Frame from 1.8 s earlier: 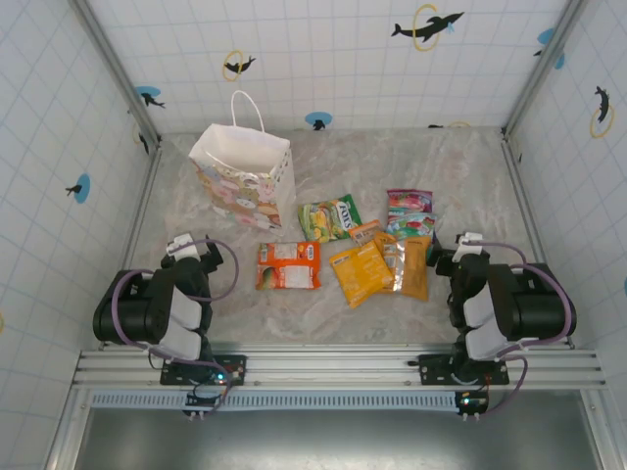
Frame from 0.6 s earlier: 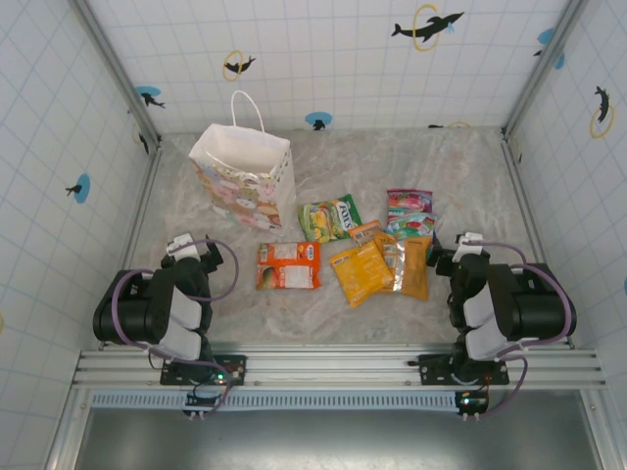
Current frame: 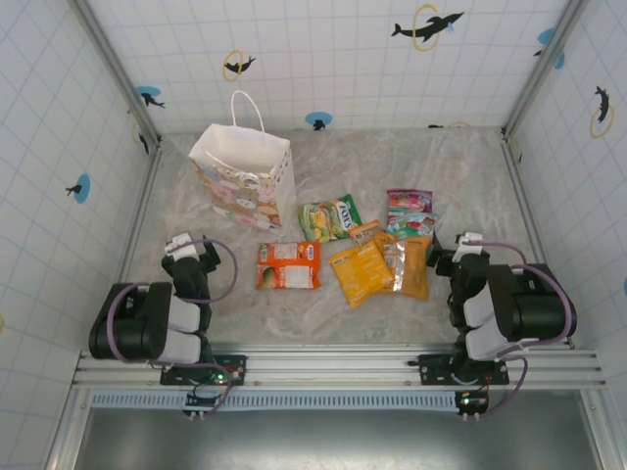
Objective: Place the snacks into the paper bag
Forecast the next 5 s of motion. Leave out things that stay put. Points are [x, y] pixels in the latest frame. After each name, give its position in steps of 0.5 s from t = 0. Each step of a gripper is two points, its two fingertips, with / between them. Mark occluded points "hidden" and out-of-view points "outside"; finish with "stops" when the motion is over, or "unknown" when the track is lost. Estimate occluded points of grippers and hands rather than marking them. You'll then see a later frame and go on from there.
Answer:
orange snack pouch with silver stripe: [403, 265] [403, 265] [403, 265] [403, 265] [402, 265] [401, 265] [403, 262] [397, 251] [387, 240] [369, 244] [363, 244]
yellow snack pouch: [362, 273] [362, 273] [362, 273] [362, 273] [361, 273] [360, 274] [360, 274] [355, 278] stops
robot's left gripper: [174, 247]/[203, 237] [190, 234]/[214, 225] [210, 248]/[231, 240] [242, 251]/[258, 248] [271, 254]/[280, 255] [274, 253]/[282, 255] [274, 251]/[282, 253] [278, 247]/[285, 250] [292, 248]/[299, 259] [309, 250]/[315, 267] [318, 246]/[325, 264]
robot's right gripper: [437, 239]/[471, 245] [434, 225]/[467, 233] [418, 229]/[446, 236] [412, 245]/[429, 250] [410, 249]/[425, 253] [410, 254]/[423, 257] [418, 254]/[418, 254] [418, 243]/[418, 243] [403, 229]/[403, 229] [383, 234]/[383, 234] [371, 236]/[371, 236]

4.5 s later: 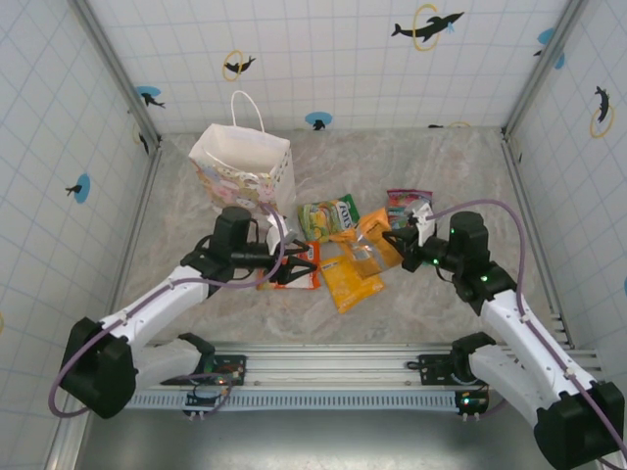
orange snack pouch with silver stripe: [369, 244] [363, 244] [358, 243] [352, 243] [350, 253] [349, 256] [349, 258] [350, 257] [354, 246] [362, 223] [339, 181]
robot's left gripper: [309, 250]/[315, 267] [318, 246]/[324, 264] [328, 243]/[330, 254] [331, 246]/[331, 246] [329, 255]/[329, 255] [329, 253]/[329, 253] [329, 248]/[329, 248] [329, 245]/[329, 245] [329, 230]/[332, 244] [300, 214]/[316, 231] [257, 215]/[278, 222]
robot's right gripper: [383, 234]/[383, 234] [371, 236]/[371, 236] [369, 234]/[369, 234] [370, 239]/[376, 229] [367, 260]/[376, 240] [365, 272]/[370, 254] [361, 275]/[363, 259] [361, 268]/[364, 259] [366, 259]/[366, 259] [375, 235]/[375, 235] [351, 198]/[351, 198]

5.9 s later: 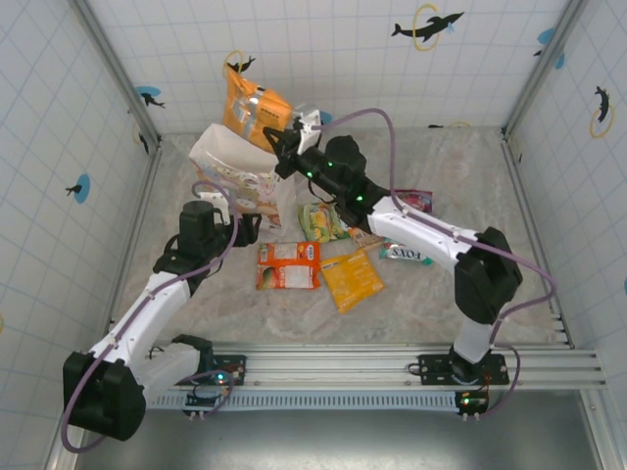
orange snack pouch with silver stripe: [256, 112] [235, 117] [231, 145] [245, 166] [251, 175] stops
robot's left gripper: [236, 217]/[259, 216] [236, 216]/[259, 215] [235, 215]/[259, 214] [240, 215]/[262, 215] [252, 231]/[269, 229] [258, 255]/[271, 251] [263, 269]/[273, 264] [266, 273]/[276, 269] [281, 277]/[290, 275] [292, 276]/[300, 276] [293, 276]/[301, 275]
robot's right gripper: [266, 129]/[266, 129] [245, 129]/[245, 129] [245, 141]/[252, 138] [252, 142]/[264, 136] [302, 184]/[316, 178] [338, 239]/[351, 236] [342, 268]/[354, 269] [356, 267]/[370, 270] [370, 277]/[384, 279] [364, 284]/[373, 284] [368, 286]/[368, 286]

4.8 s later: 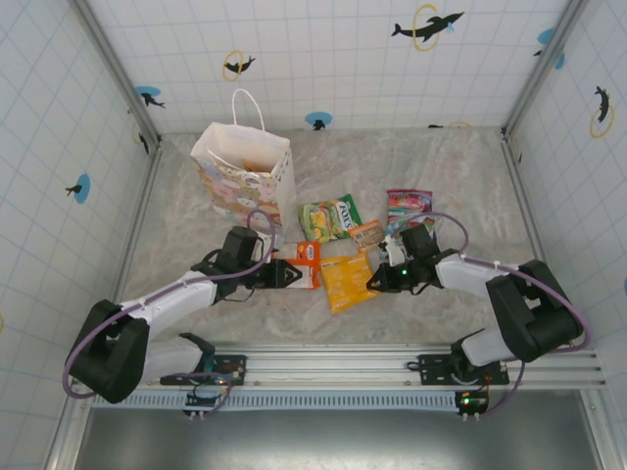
yellow snack pouch: [349, 281] [357, 270] [361, 244] [354, 230] [348, 216] [337, 191] [322, 159] [301, 131] [274, 107] [254, 112] [246, 143]
robot's left gripper: [293, 276]/[301, 275] [293, 274]/[301, 274] [297, 265]/[307, 265] [294, 259]/[307, 259] [286, 253]/[299, 253] [265, 243]/[279, 241] [256, 238]/[270, 234] [246, 229]/[260, 224] [236, 217]/[251, 211] stops
robot's right gripper: [367, 285]/[368, 286] [372, 278]/[372, 278] [374, 259]/[374, 259] [372, 256]/[372, 256] [367, 242]/[367, 242] [357, 215]/[357, 215] [345, 183]/[345, 183] [329, 156]/[329, 156] [301, 120]/[301, 120] [276, 127]/[276, 127] [259, 138]/[265, 129]

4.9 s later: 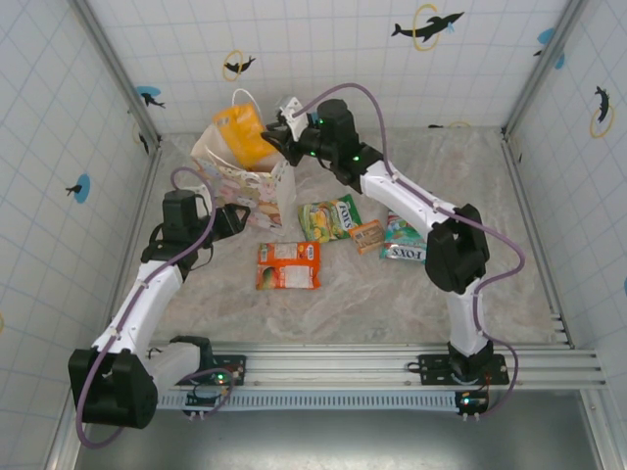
yellow snack pouch: [245, 135] [249, 175] stops
red-orange and white candy packet: [288, 265] [288, 265] [288, 265] [288, 265] [288, 265] [288, 265] [288, 265] [290, 265] [293, 265] [297, 265] [309, 265]
robot's left gripper: [232, 215]/[248, 210] [235, 220]/[250, 214] [244, 248]/[255, 241] [248, 257]/[258, 250] [249, 261]/[259, 255] [252, 264]/[261, 259] [256, 270]/[262, 267] [262, 270]/[265, 268] [264, 270]/[267, 268] [260, 268]/[268, 264] [255, 263]/[268, 256]
robot's right gripper: [262, 135]/[267, 129] [263, 149]/[270, 139] [314, 201]/[326, 193] [325, 245]/[337, 243] [326, 262]/[339, 263] [323, 269]/[334, 272] [316, 272]/[326, 275] [305, 266]/[314, 270] [302, 266]/[306, 269] [306, 265]/[307, 265] [321, 268]/[322, 269]

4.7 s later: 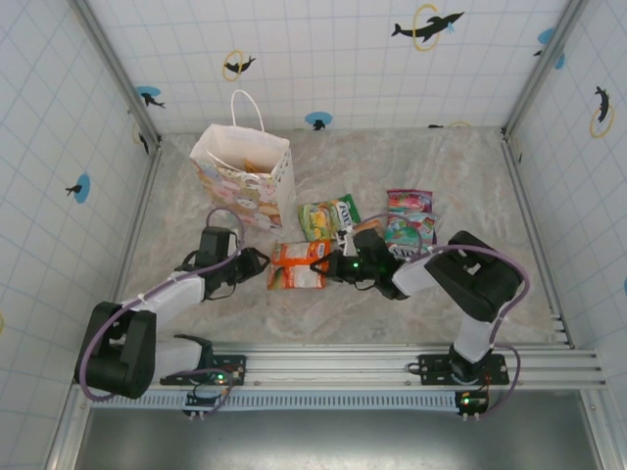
red-orange and white candy packet: [299, 264] [315, 265] [331, 266] [341, 237] [342, 185] [299, 150] [257, 116] [241, 118] [242, 137] [246, 161] [248, 170]
robot's left gripper: [258, 266]/[268, 260] [254, 261]/[267, 255] [253, 257]/[265, 251] [244, 246]/[260, 239] [228, 232]/[246, 223] [225, 219]/[244, 210] [225, 218]/[244, 209] [226, 219]/[244, 210] [228, 218]/[246, 209] [236, 226]/[252, 218] [259, 241]/[272, 236]
robot's right gripper: [311, 266]/[312, 266] [328, 272]/[329, 272] [339, 269]/[340, 269] [352, 249]/[353, 249] [349, 197]/[351, 197] [322, 146]/[324, 145] [271, 126]/[272, 124] [253, 128]/[254, 126] [248, 133]/[255, 126] [270, 148]/[279, 139] [324, 206]/[335, 199]

